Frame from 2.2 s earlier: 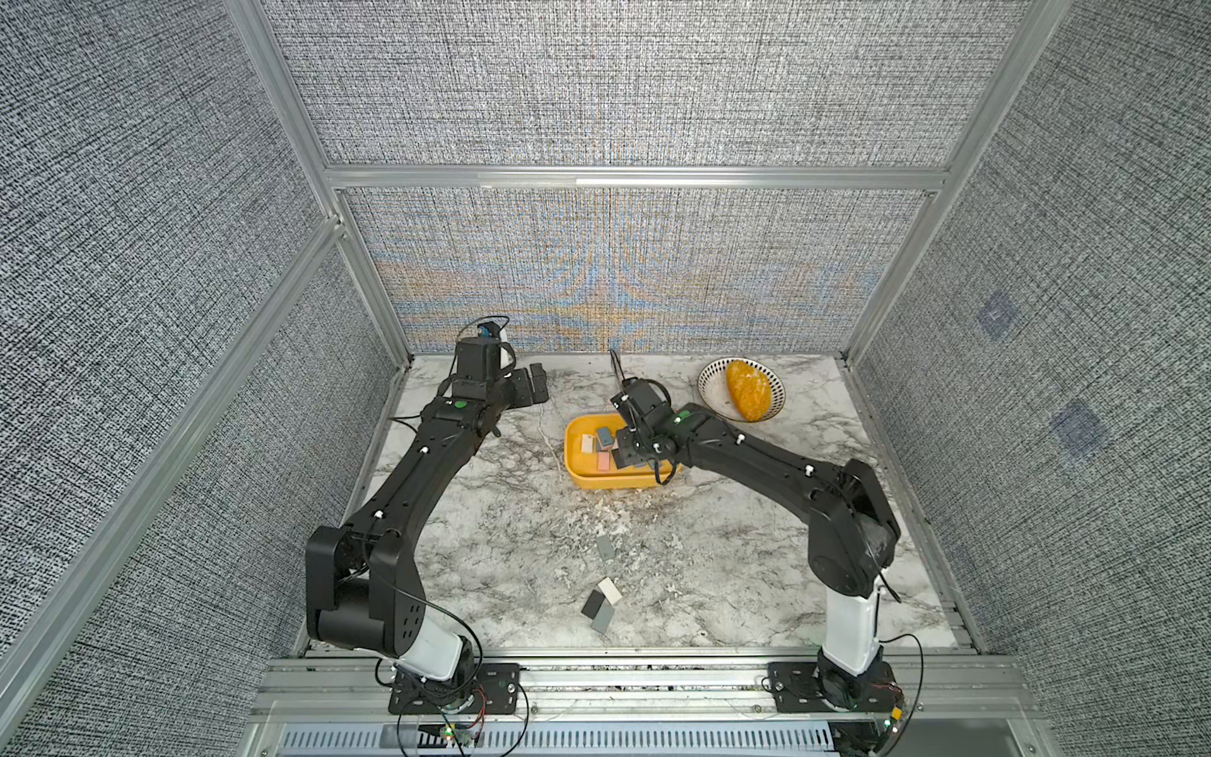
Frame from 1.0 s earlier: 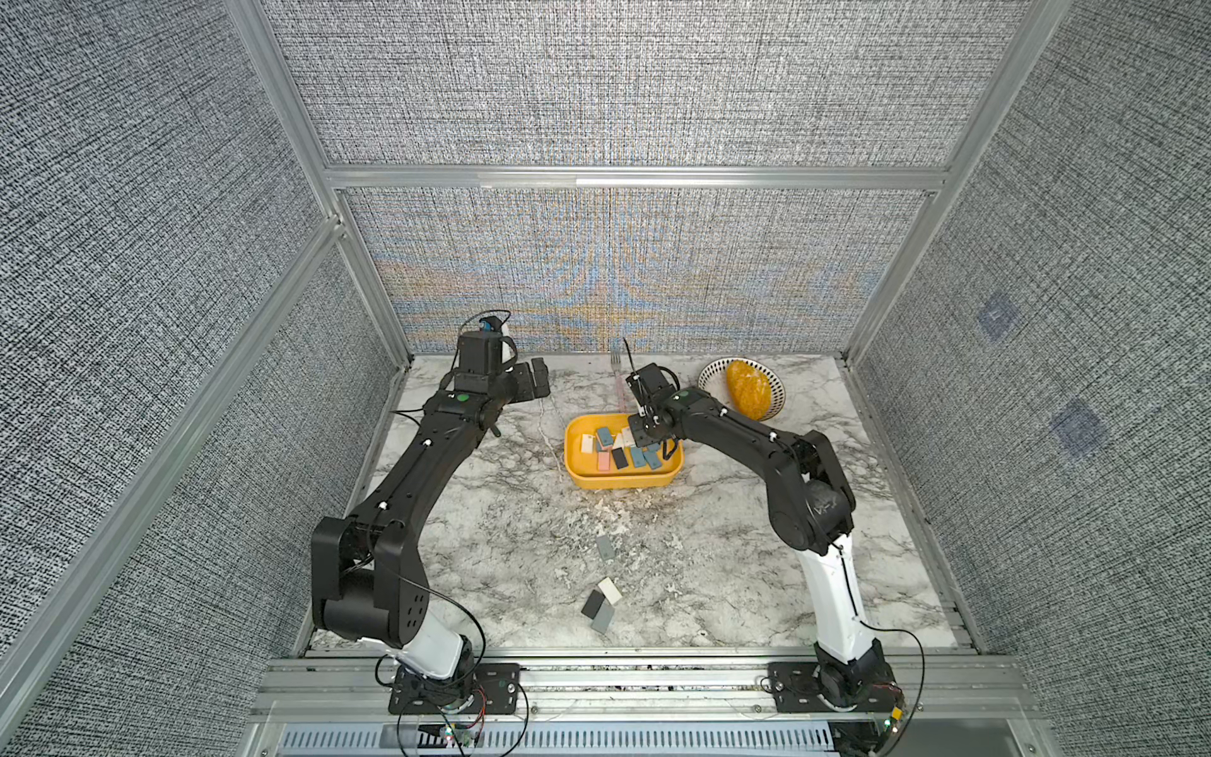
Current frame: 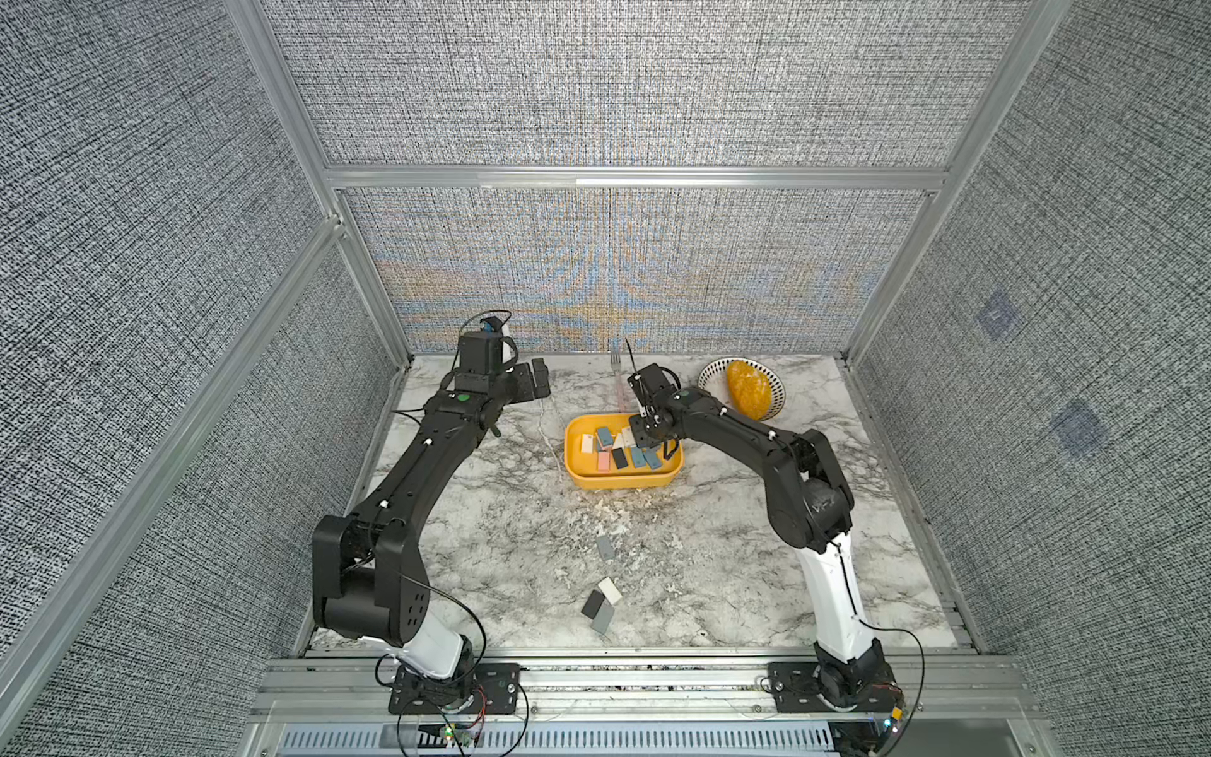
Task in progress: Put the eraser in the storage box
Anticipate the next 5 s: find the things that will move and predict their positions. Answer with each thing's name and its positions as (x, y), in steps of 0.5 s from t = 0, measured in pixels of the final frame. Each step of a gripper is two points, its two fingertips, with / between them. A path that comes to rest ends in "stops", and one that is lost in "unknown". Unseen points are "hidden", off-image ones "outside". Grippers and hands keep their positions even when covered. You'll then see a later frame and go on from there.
left gripper: (549, 394)/(543, 361) (547, 397)/(541, 365) (539, 409)/(532, 377) (537, 414)/(530, 382) (537, 414)/(530, 382) (537, 414)/(530, 382) (539, 408)/(532, 375) stops
right gripper: (641, 447)/(634, 426) (625, 470)/(616, 445) (607, 556)/(592, 530) (607, 570)/(590, 543) (602, 564)/(590, 545) (599, 555)/(588, 538) (594, 502)/(585, 485) (588, 449)/(581, 431) (587, 451)/(580, 434) (586, 452)/(578, 433) (592, 461)/(581, 438)

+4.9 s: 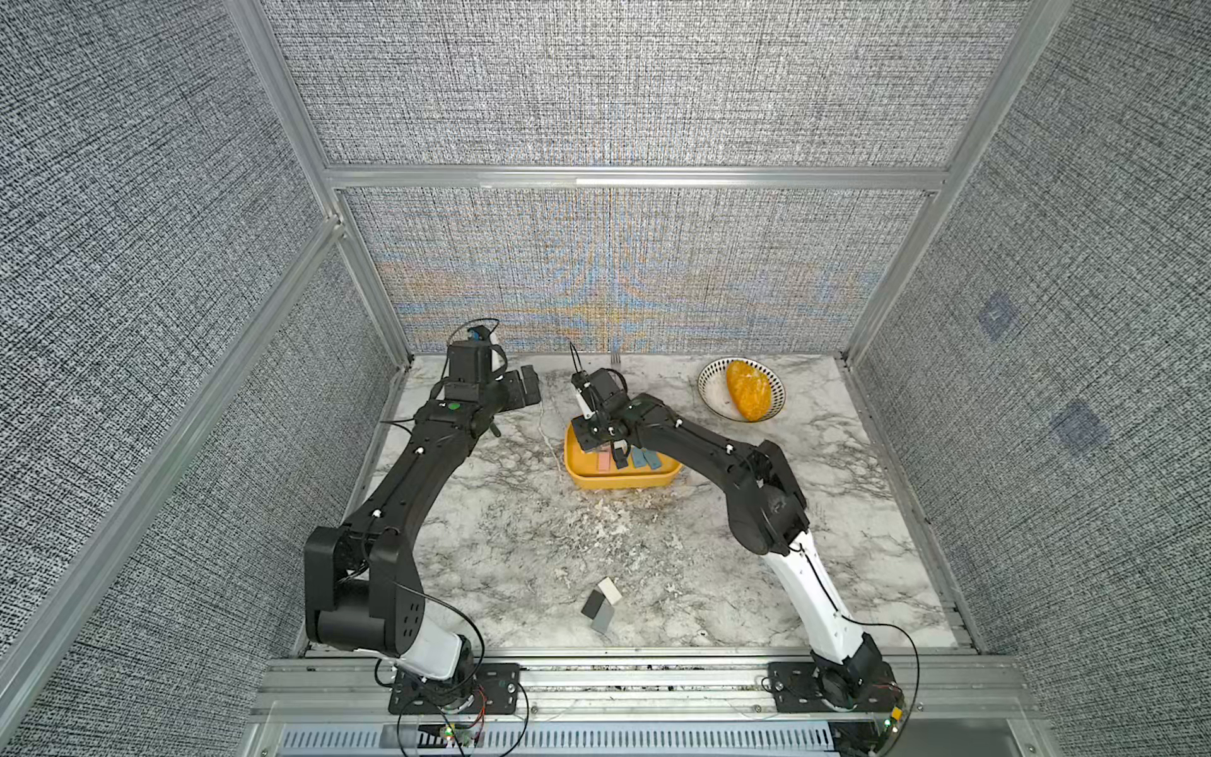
right gripper: (585, 449)/(575, 426) (621, 511)/(605, 484) (629, 608)/(609, 580) (624, 624)/(603, 596) (618, 621)/(602, 598) (619, 611)/(604, 590) (615, 598)/(601, 577) (611, 585)/(598, 564) (609, 536)/(598, 515) (612, 458)/(602, 440) (605, 450)/(597, 433)

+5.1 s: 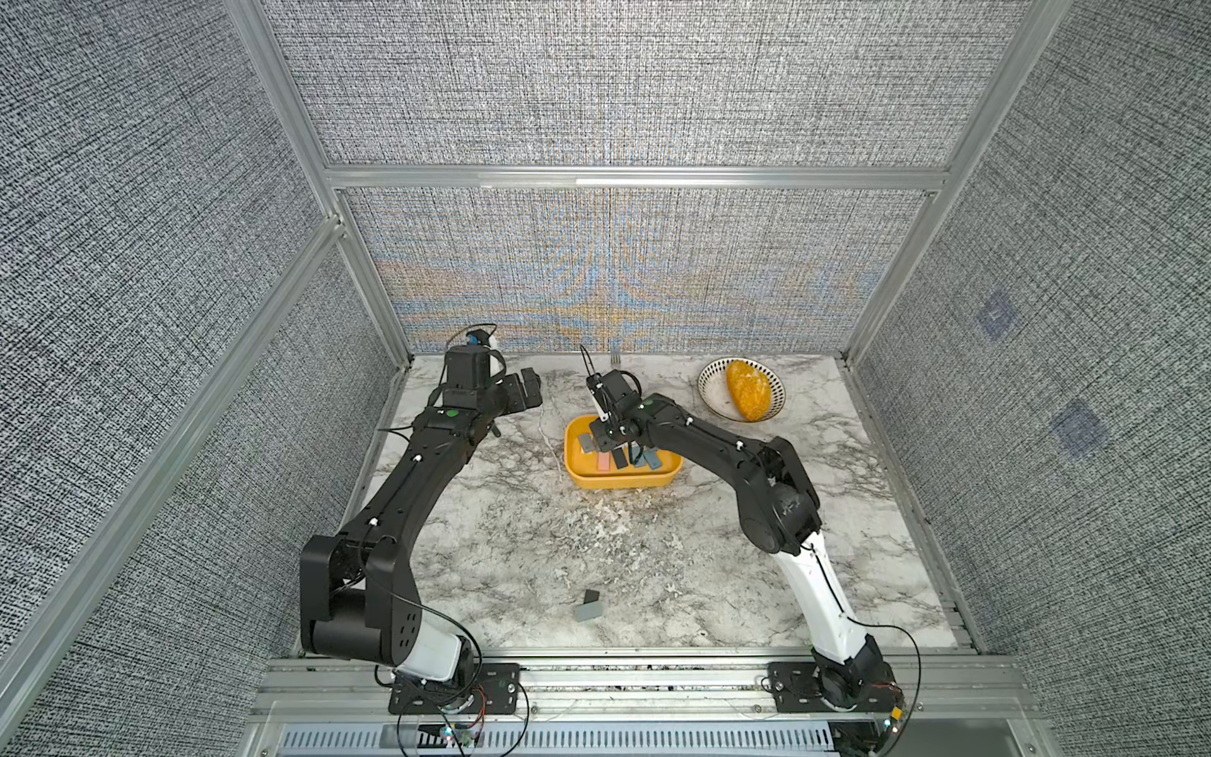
left gripper: (541, 403)/(536, 371) (541, 403)/(536, 371) (541, 403)/(536, 371) (537, 408)/(530, 376) (535, 416)/(527, 386) (533, 420)/(526, 390) (532, 421)/(525, 391) (532, 422)/(524, 392) (530, 422)/(522, 392) (530, 422)/(524, 394) (536, 411)/(528, 380)
right gripper: (604, 449)/(596, 431) (604, 450)/(594, 430) (609, 441)/(598, 416) (631, 533)/(606, 513) (635, 611)/(599, 599) (629, 634)/(590, 625) (625, 634)/(589, 626) (617, 630)/(594, 625) (617, 630)/(594, 625) (624, 606)/(604, 598) (623, 496)/(609, 479)

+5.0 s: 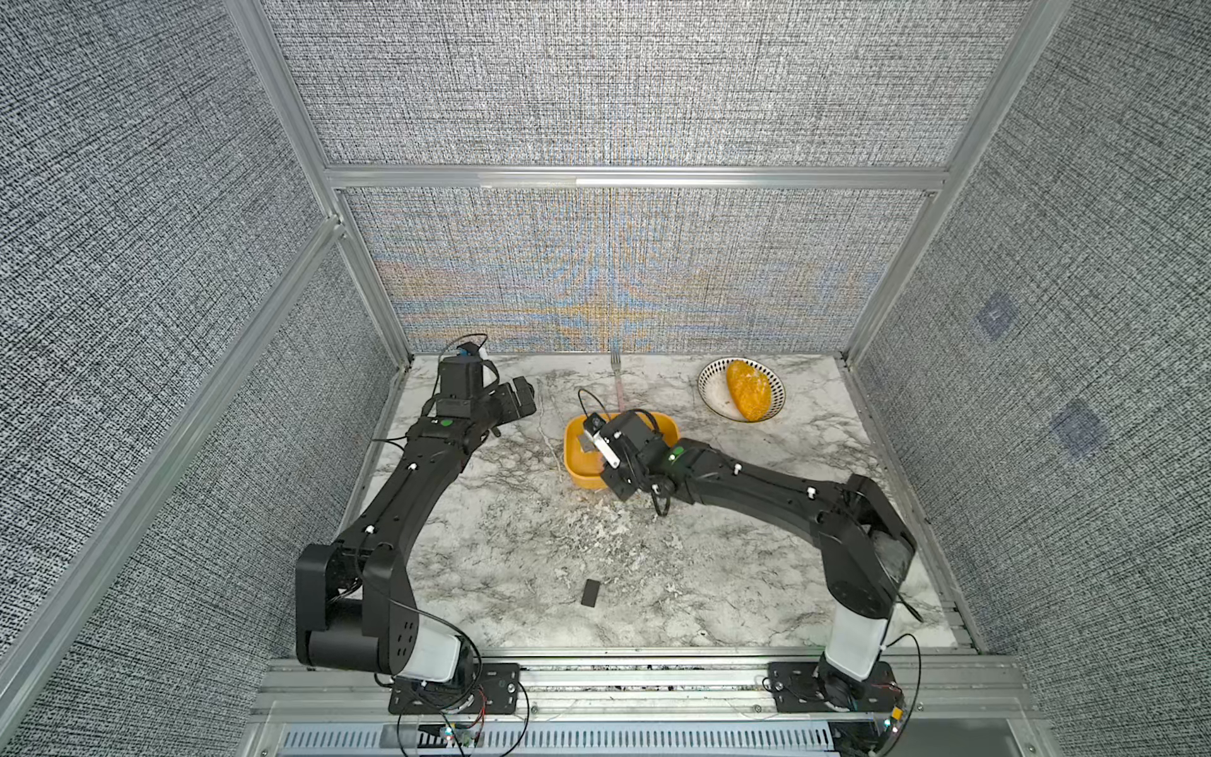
left gripper: (536, 411)/(528, 380) (541, 396)/(532, 368) (543, 396)/(533, 367) (546, 405)/(538, 376) (560, 443)/(558, 413) (575, 481)/(578, 450) (590, 536)/(598, 500) (607, 611)/(621, 575) (607, 621)/(621, 583) (602, 614)/(615, 589) (597, 607)/(610, 595)
right gripper: (623, 496)/(609, 479) (631, 452)/(622, 436) (629, 452)/(619, 437) (631, 453)/(620, 431) (643, 447)/(633, 421) (655, 442)/(647, 411) (666, 437)/(660, 403) (694, 450)/(693, 416) (700, 456)/(698, 422) stops

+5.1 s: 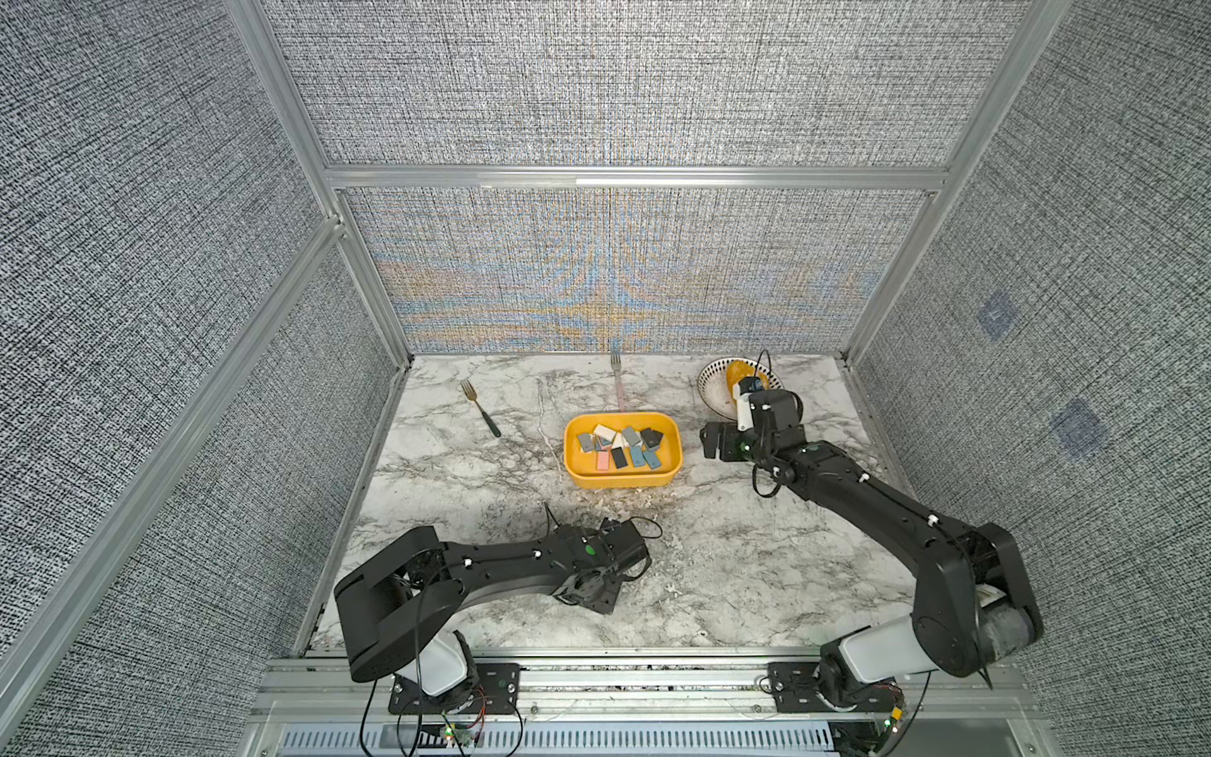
left gripper: (596, 606)/(609, 596) (595, 591)/(608, 583) (590, 531)/(603, 527) (586, 450)/(599, 448) (589, 434)/(603, 431) (584, 443)/(600, 439) (583, 445)/(598, 441) (582, 439)/(601, 433) (557, 438)/(574, 427) (489, 451)/(520, 435) (416, 447)/(486, 433)
right gripper: (704, 458)/(702, 424) (705, 459)/(703, 425) (706, 461)/(705, 426) (707, 462)/(705, 428) (703, 461)/(703, 428) (700, 460)/(700, 428) (700, 460)/(700, 428) (705, 456)/(705, 423) (733, 457)/(736, 424) (767, 463)/(791, 444) (778, 460)/(844, 471)

